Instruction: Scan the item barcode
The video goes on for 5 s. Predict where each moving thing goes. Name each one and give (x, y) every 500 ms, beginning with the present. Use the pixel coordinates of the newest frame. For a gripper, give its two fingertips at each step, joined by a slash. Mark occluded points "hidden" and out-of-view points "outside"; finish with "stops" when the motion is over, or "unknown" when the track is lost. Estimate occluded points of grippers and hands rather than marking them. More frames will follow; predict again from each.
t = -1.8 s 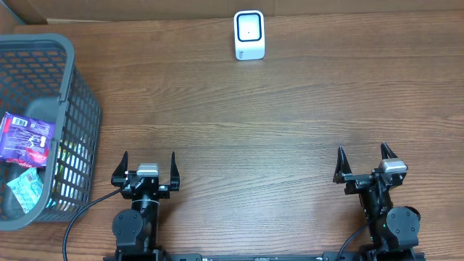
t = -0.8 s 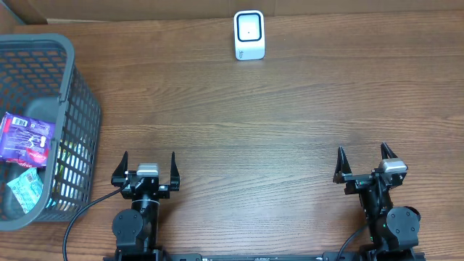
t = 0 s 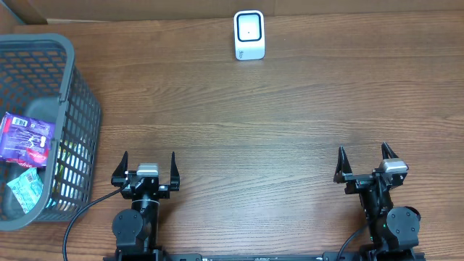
left gripper: (126, 152)/(173, 152) (120, 149)/(170, 149) (115, 146)/(167, 146) (76, 105)/(160, 104) (49, 67)/(155, 65) (42, 42)/(149, 41) (36, 48)/(128, 46) (26, 74)/(98, 72) (17, 100)/(68, 97) (12, 119)/(50, 115) (14, 126)/(50, 121)
right gripper: (341, 146)/(384, 142) (345, 145)/(390, 140) (349, 144)/(397, 138) (356, 127)/(409, 116) (353, 107)/(409, 96) (330, 94)/(386, 87) (313, 96)/(369, 88) (312, 95)/(368, 88) (311, 95)/(367, 87) (310, 94)/(365, 87) (308, 94)/(362, 87)

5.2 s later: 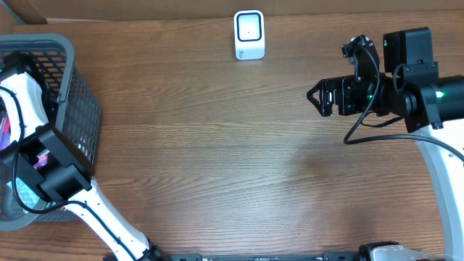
purple packet: (26, 139) (26, 139) (25, 141) (62, 86) (98, 31) (173, 68) (224, 123) (233, 132) stops
left gripper: (14, 129)/(51, 123) (16, 132)/(45, 129) (19, 133)/(41, 131) (52, 87)/(76, 86) (85, 40)/(112, 41) (162, 73)/(189, 74) (214, 124)/(238, 122) (163, 97)/(211, 96) (67, 51)/(147, 49) (9, 104)/(36, 100) (5, 135)/(39, 134)

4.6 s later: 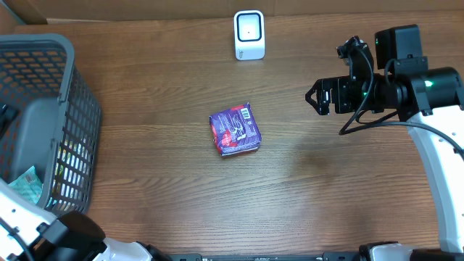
green and yellow pouch: (69, 157) (69, 157) (69, 157) (69, 157) (69, 157) (67, 156) (63, 155) (51, 150) (34, 132) (23, 72) (149, 83)
light teal packet: (25, 189) (25, 189) hidden hidden hidden hidden hidden hidden (34, 195) stops
left gripper: (0, 116)/(13, 112) (6, 139)/(45, 139) (18, 133)/(54, 141) (30, 139)/(63, 153) (36, 142)/(64, 157) (41, 146)/(62, 158) (46, 150)/(60, 158) (42, 145)/(53, 153) (26, 127)/(40, 138) (15, 74)/(34, 81) (140, 78)/(155, 84)

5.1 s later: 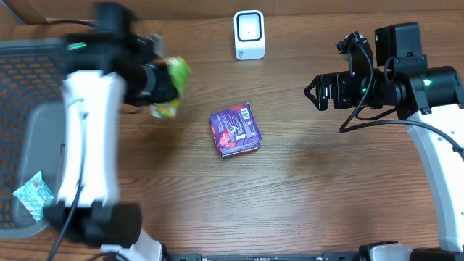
green and yellow pouch: (170, 87) (199, 120) (199, 121) (200, 131) stops
white tube with gold cap: hidden (78, 178) (78, 178) (78, 178) (78, 178) (78, 178) (78, 178) (78, 178) (69, 173) (58, 166) (37, 143)
left gripper: (161, 81)/(175, 87) (191, 118)/(206, 118) (191, 121)/(207, 121) (188, 127)/(217, 126) (111, 122)/(144, 126) (7, 113)/(40, 123) (18, 127)/(49, 137) (37, 142)/(66, 152) (42, 144)/(67, 153) (42, 141)/(62, 149) (27, 121)/(43, 127)

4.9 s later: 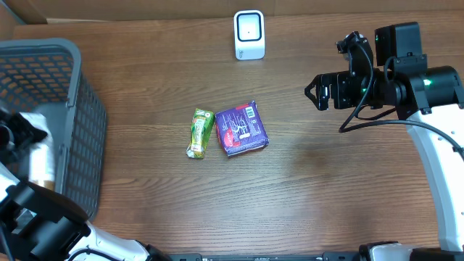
white tube with gold cap: (39, 151) (25, 92) (115, 70) (178, 104) (173, 118) (168, 129) stops
left gripper: (29, 129)/(45, 136) (11, 68)/(32, 73) (107, 48)/(129, 52) (175, 84)/(192, 85) (167, 97)/(199, 97) (143, 95)/(195, 93) (60, 52)/(137, 52) (0, 94)/(44, 112) (14, 132)/(57, 139) (25, 159)/(61, 155) (32, 176)/(60, 174)

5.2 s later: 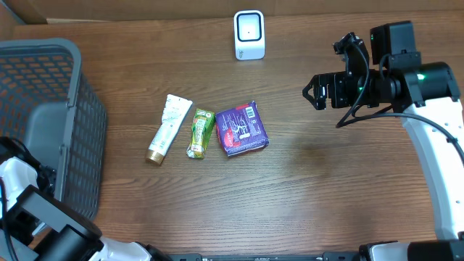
purple packet: (241, 128) (241, 128) (241, 128) (241, 128) (246, 128) (250, 128) stops
light teal packet: hidden hidden (61, 173) (38, 94) (158, 137) (224, 197) (225, 214) (225, 214) (225, 214) (223, 212) (219, 208)
left gripper: (35, 183)/(59, 181) (41, 173)/(59, 173) (48, 164)/(59, 164) (27, 93)/(38, 95) (99, 80)/(111, 85) (161, 90)/(174, 93) (111, 69)/(163, 72) (64, 54)/(137, 57) (58, 53)/(130, 55) stops
right gripper: (302, 91)/(355, 84) (302, 91)/(355, 84) (302, 91)/(354, 84) (302, 91)/(354, 84) (302, 91)/(354, 84) (301, 91)/(354, 84) (288, 103)/(338, 91) (258, 141)/(296, 131) (237, 184)/(262, 180) (231, 202)/(248, 203) (230, 200)/(243, 203)

